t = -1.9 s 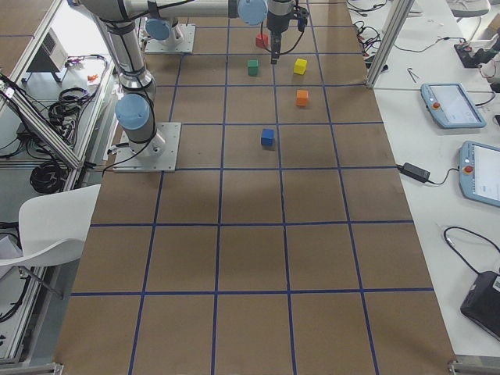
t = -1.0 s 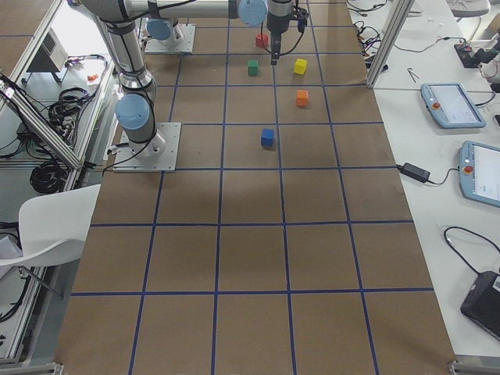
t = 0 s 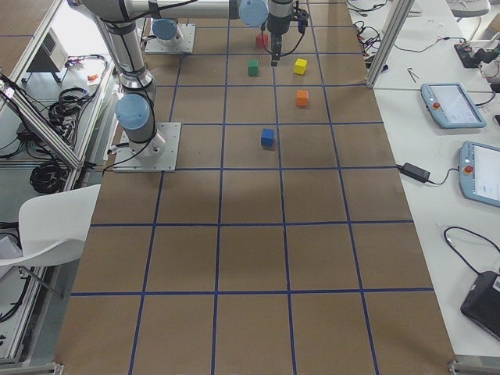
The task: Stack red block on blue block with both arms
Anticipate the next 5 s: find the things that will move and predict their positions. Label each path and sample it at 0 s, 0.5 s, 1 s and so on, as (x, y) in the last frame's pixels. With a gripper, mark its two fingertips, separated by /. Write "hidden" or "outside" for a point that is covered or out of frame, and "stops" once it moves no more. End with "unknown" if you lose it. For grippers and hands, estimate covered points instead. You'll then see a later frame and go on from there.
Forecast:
red block: (262, 41) (263, 40) (264, 40) (265, 39) (269, 42) (274, 46) (279, 49) (268, 69) (265, 78) (264, 87) (263, 89)
robot's left gripper: (267, 19)/(262, 29) (265, 28)/(259, 36) (264, 32)/(258, 40) (267, 34)/(263, 39) (275, 23)/(272, 28) (282, 24)/(280, 30) (278, 44)/(278, 51) (268, 65)/(268, 72) (262, 78)/(263, 85) (263, 83)/(264, 91) (268, 70)/(269, 81)

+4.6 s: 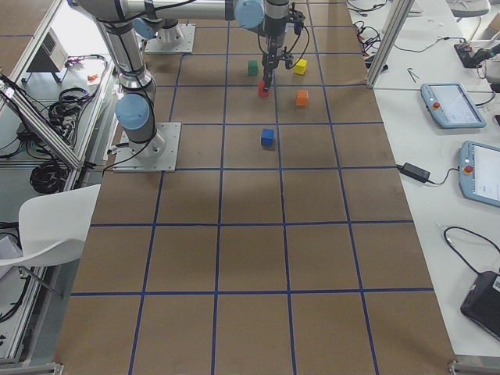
red block: (263, 89) (263, 89) (263, 89) (263, 89) (263, 89) (263, 89) (263, 89) (266, 91) (269, 92) (271, 97) (272, 110)
robot's left gripper: (265, 81)/(265, 90) (271, 63)/(272, 74) (275, 27)/(276, 37) (271, 4)/(271, 13) outside/(266, 6) outside/(263, 5) outside/(263, 6) outside/(263, 7) outside/(263, 7) outside/(264, 6) outside/(266, 2)
robot's right gripper: (270, 51)/(270, 67) (269, 52)/(269, 67) (266, 55)/(265, 70) (263, 62)/(262, 77) (261, 68)/(260, 82) (262, 72)/(261, 86) (263, 78)/(262, 91) (264, 84)/(263, 92) (268, 82)/(267, 90) (273, 92)/(272, 100) (272, 107)/(272, 116)

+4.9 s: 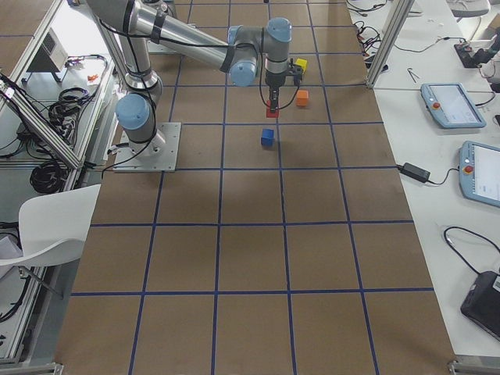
red block: (272, 109) (270, 116) (269, 123) (268, 128) stops
robot's right gripper: (273, 104)/(273, 113) (270, 117)/(270, 126) (270, 118)/(268, 128) (269, 122)/(267, 131) (268, 122)/(267, 132) (268, 123)/(267, 132) (269, 123)/(268, 133) (270, 122)/(268, 133) (277, 111)/(275, 127) (276, 81)/(275, 97) (270, 55)/(270, 72)

